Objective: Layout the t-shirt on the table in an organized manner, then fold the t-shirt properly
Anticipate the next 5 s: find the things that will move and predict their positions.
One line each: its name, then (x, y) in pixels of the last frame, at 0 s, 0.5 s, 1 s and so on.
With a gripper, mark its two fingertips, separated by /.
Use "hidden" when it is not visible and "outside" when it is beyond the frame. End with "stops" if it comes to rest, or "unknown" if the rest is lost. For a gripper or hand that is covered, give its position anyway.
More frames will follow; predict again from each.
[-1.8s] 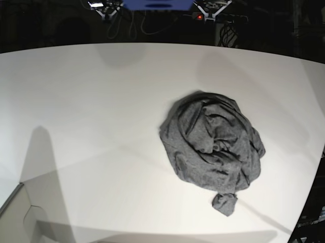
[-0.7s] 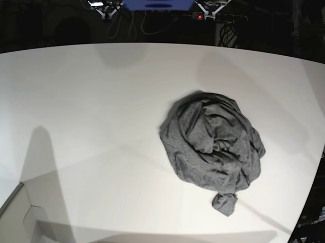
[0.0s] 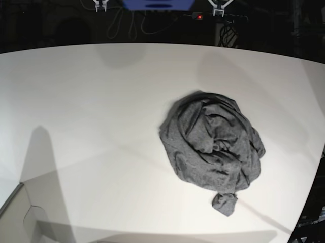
grey t-shirt: (213, 145) (213, 145) (213, 145) (213, 145) (213, 145) (213, 145) (213, 145) (213, 145) (213, 145) (209, 142) (196, 136)
robot's left gripper: outside outside (227, 10)/(227, 10) (243, 38)/(243, 38) (280, 118)/(265, 121) (255, 158)/(244, 165) (238, 163)/(226, 169) (231, 170)/(230, 170) (212, 194)/(211, 194) (139, 167)/(138, 167) (95, 125)/(92, 122)
robot's right gripper: outside outside (66, 22)/(66, 22) (76, 69)/(75, 69) (95, 86)/(82, 87) (98, 82)/(85, 82) (98, 74)/(85, 75) (97, 74)/(84, 75) (97, 79)/(84, 80) (73, 78)/(61, 78) (53, 78)/(41, 76)

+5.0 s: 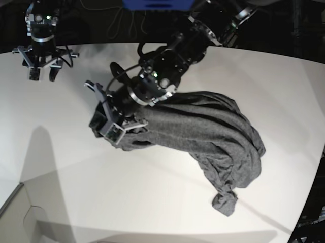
grey t-shirt: (196, 136) (190, 133) (190, 133) (190, 133) (190, 133) (187, 133) (185, 134) (185, 134) (185, 134) (182, 135) (176, 136)
robot's left gripper: (95, 125)/(92, 122) (136, 134)/(116, 122) (224, 135)/(206, 136) (234, 136)/(216, 137) (237, 134)/(218, 134) (256, 129)/(238, 132) (255, 129)/(236, 131) (255, 126)/(236, 128) stops
robot's right gripper: (53, 78)/(41, 76) (53, 82)/(41, 80) (106, 105)/(88, 108) (131, 112)/(113, 119) (119, 120)/(119, 120) (59, 149)/(58, 149) (74, 128)/(73, 128) (117, 116)/(105, 121) (119, 114)/(106, 120) (108, 124)/(107, 125) (68, 168)/(67, 168)

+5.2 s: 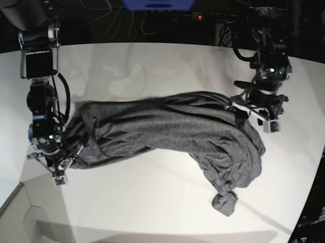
grey t-shirt: (174, 137) (172, 140) (170, 140) (169, 140) (169, 140) (168, 140) (170, 141) (172, 143) (169, 139) (166, 135) (164, 134)
robot's left gripper: (256, 124)/(237, 126) (256, 120)/(237, 122) (260, 119)/(241, 122) (262, 119)/(244, 121) (262, 119)/(244, 121) (262, 118)/(244, 121) (262, 118)/(244, 121) (262, 119)/(244, 122) (276, 143)/(259, 149) (264, 174)/(250, 183) (244, 178)/(228, 183)
robot's right gripper: (66, 163)/(65, 163) (60, 170)/(56, 170) (56, 165)/(42, 165) (59, 168)/(42, 166) (75, 159)/(58, 159) (89, 142)/(72, 141) (77, 151)/(76, 151) (67, 159)/(66, 159) (62, 112)/(61, 112) (62, 104)/(61, 104) (63, 99)/(62, 99)

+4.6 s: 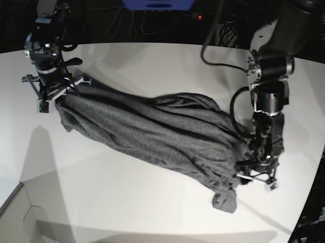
grey t-shirt: (165, 135) (163, 134) (164, 133) (169, 130) (173, 128) (174, 121) (171, 113) (171, 110) (176, 107) stops
robot's left gripper: (257, 174)/(242, 181) (244, 175)/(228, 180) (237, 180)/(236, 181) (276, 204)/(275, 205) (300, 166)/(300, 167) (281, 107)/(281, 108) (273, 103)/(273, 104) (273, 98)/(273, 99) (286, 86)/(287, 101) (297, 99)/(301, 120) (310, 96)/(310, 118)
robot's right gripper: (63, 102)/(62, 102) (63, 99)/(62, 99) (63, 101)/(62, 101) (47, 149)/(46, 149) (53, 147)/(51, 147) (73, 98)/(72, 98) (75, 90)/(66, 90) (71, 89)/(62, 89) stops

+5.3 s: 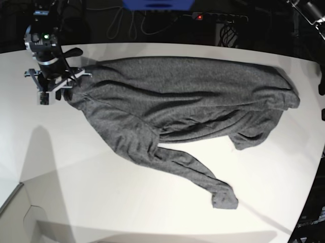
grey t-shirt: (176, 107) (176, 107) (176, 107) (176, 107) (177, 108) (176, 114) (173, 120) (170, 123) stops
robot's left gripper: (324, 97)/outside (304, 108)/(300, 130) (301, 105)/(291, 125) (299, 111)/(294, 119) (296, 115)/(296, 115) (309, 158)/(309, 158) (268, 218)/(268, 218) (228, 216)/(228, 216) (231, 208)/(230, 209) (224, 197)/(218, 200) (248, 188)/(244, 193)
robot's right gripper: (70, 97)/(61, 97) (70, 98)/(61, 97) (71, 97)/(62, 96) (71, 97)/(62, 96) (71, 97)/(62, 96) (70, 96)/(62, 96) (58, 95)/(49, 94) (51, 95)/(42, 94) (51, 95)/(43, 93) (51, 95)/(43, 94) (60, 119)/(49, 118)

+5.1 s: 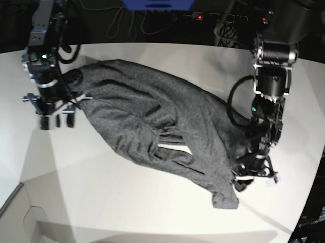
grey t-shirt: (169, 124) (169, 124) (167, 120) (165, 117) stops
robot's left gripper: (244, 188)/(239, 192) (268, 147)/(264, 151) (266, 136)/(262, 140) (262, 111)/(258, 114) (277, 133)/(273, 136) (232, 183)/(222, 190) (218, 177)/(194, 189) (218, 174)/(193, 186) (206, 176)/(181, 188) (234, 171)/(211, 190) (225, 170)/(200, 184)
robot's right gripper: (72, 124)/(60, 123) (114, 102)/(113, 102) (104, 88)/(103, 89) (94, 75)/(93, 76) (83, 83)/(82, 83) (84, 81)/(81, 82) stops

